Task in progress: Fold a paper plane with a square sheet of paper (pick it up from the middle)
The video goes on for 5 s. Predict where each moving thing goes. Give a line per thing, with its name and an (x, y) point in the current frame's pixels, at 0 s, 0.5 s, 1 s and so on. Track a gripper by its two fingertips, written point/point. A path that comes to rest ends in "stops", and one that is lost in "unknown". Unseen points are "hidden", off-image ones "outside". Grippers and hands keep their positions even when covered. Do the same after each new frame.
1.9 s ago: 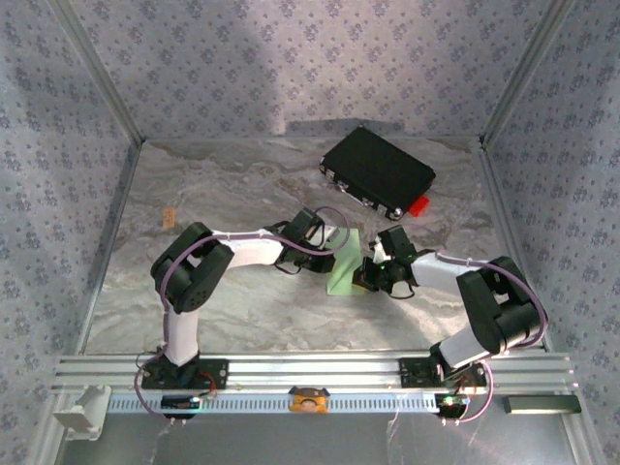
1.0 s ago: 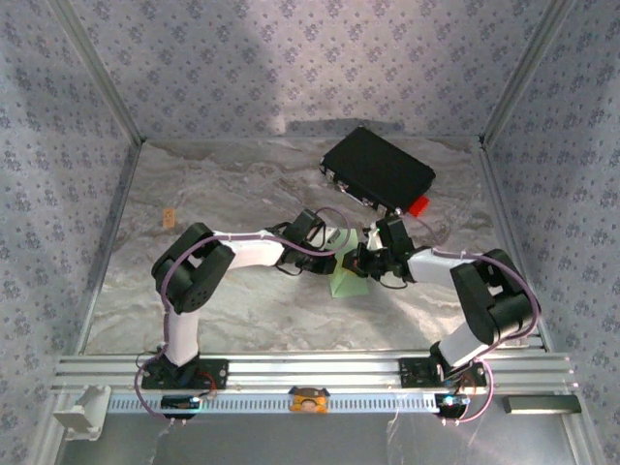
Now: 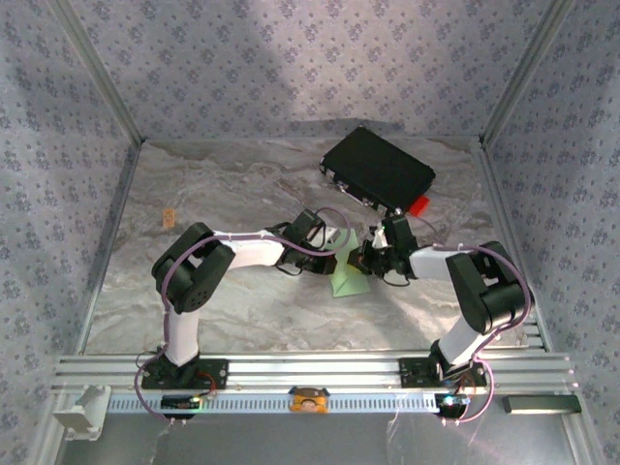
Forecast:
robot's left gripper: (334, 269)/(334, 269) (334, 269)/(334, 269) (333, 269)/(333, 269) (333, 268)/(333, 268) (333, 268)/(333, 268) (326, 264)/(334, 265) (345, 268)/(345, 268) (352, 281)/(352, 281) (345, 286)/(346, 286) (344, 286)/(345, 286) (335, 293)/(337, 293)

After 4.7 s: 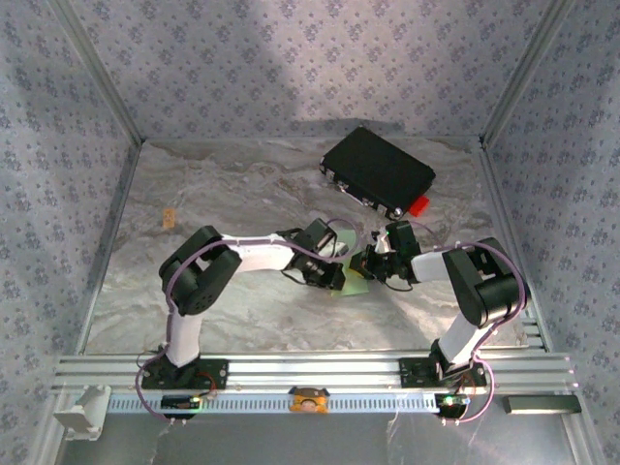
robot's left gripper: (340, 289)/(342, 289) (331, 296)/(333, 296) (333, 282)/(334, 282) (344, 277)/(346, 277) (341, 281)/(341, 281) (339, 282)/(339, 282) (339, 282)/(339, 282) (339, 283)/(339, 283) (339, 282)/(339, 282) (336, 286)/(336, 286) (336, 288)/(336, 288)
robot's right gripper: (348, 267)/(348, 267) (348, 267)/(348, 267) (348, 267)/(348, 267) (348, 267)/(348, 267) (348, 267)/(348, 267) (343, 269)/(343, 269) (350, 267)/(350, 267) (357, 256)/(358, 256) (347, 266)/(347, 266) stops

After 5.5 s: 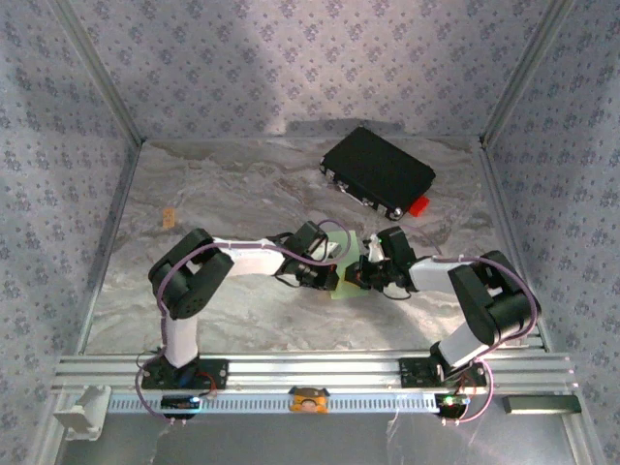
robot's left gripper: (336, 287)/(336, 287) (336, 287)/(336, 287) (336, 288)/(336, 288) (336, 288)/(336, 288) (335, 287)/(335, 287) (335, 287)/(335, 287) (334, 287)/(334, 287) (338, 264)/(340, 264) (332, 272)/(333, 272) stops
robot's right gripper: (343, 278)/(343, 278) (342, 281)/(343, 281) (345, 281)/(345, 281) (344, 273)/(344, 274) (358, 255)/(359, 255) (354, 255)/(354, 255) (356, 268)/(357, 269) (360, 271)/(362, 272) (355, 281)/(363, 286) (348, 277)/(359, 284) (347, 262)/(357, 270)

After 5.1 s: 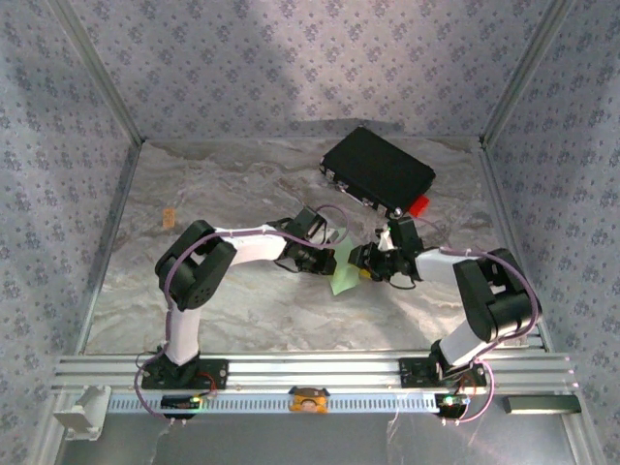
light green folded paper: (341, 261) (343, 262) (344, 264) (344, 264) (350, 244) (359, 252) (342, 267) (334, 271) stops
robot's left gripper: (333, 273)/(333, 273) (333, 272)/(334, 272) (333, 272)/(334, 272) (332, 272)/(333, 273) (309, 256)/(316, 256) (252, 248)/(264, 245) (231, 252)/(244, 247) (265, 255)/(278, 252) (302, 260)/(314, 258) (309, 267)/(319, 264) (313, 269)/(321, 266)
robot's right gripper: (347, 261)/(356, 269) (349, 256)/(355, 262) (351, 255)/(354, 259) (352, 258)/(352, 258) (357, 240)/(358, 240) (374, 246)/(375, 246) (329, 267)/(331, 266) (338, 256)/(343, 256) (344, 268)/(344, 268) stops

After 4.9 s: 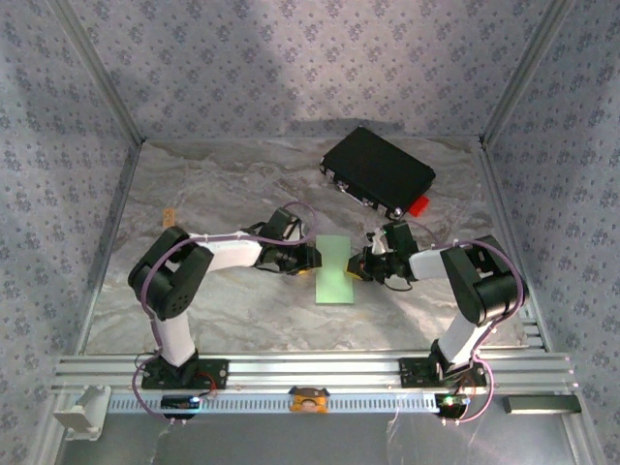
robot's left gripper: (312, 269)/(320, 266) (316, 268)/(322, 266) (319, 266)/(320, 265) (311, 260)/(311, 260) (311, 259)/(311, 259) (311, 261)/(311, 261) (310, 261)/(311, 261) (311, 260)/(312, 259) (304, 262)/(312, 256) (297, 249)/(308, 244) (320, 245)/(324, 243)
robot's right gripper: (345, 271)/(345, 271) (345, 270)/(345, 271) (344, 270)/(345, 271) (331, 269)/(343, 268) (314, 301)/(325, 282) (313, 296)/(322, 280) (314, 288)/(318, 280) (316, 285)/(317, 284) stops

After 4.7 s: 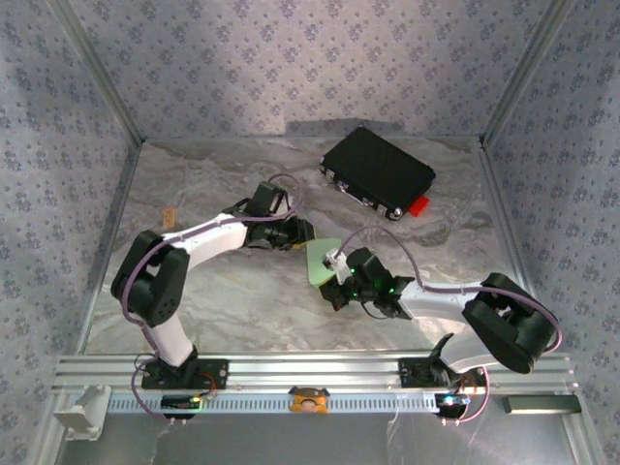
robot's left gripper: (306, 242)/(314, 239) (321, 254)/(324, 253) (320, 257)/(323, 256) (320, 257)/(323, 256) (320, 257)/(323, 256) (320, 257)/(323, 256) (320, 257)/(323, 256) (320, 257)/(323, 256) (320, 257)/(323, 256) (316, 245)/(323, 244) (323, 265)/(323, 265)
robot's right gripper: (319, 288)/(320, 288) (317, 289)/(317, 288) (326, 282)/(327, 282) (332, 280)/(333, 280) stops

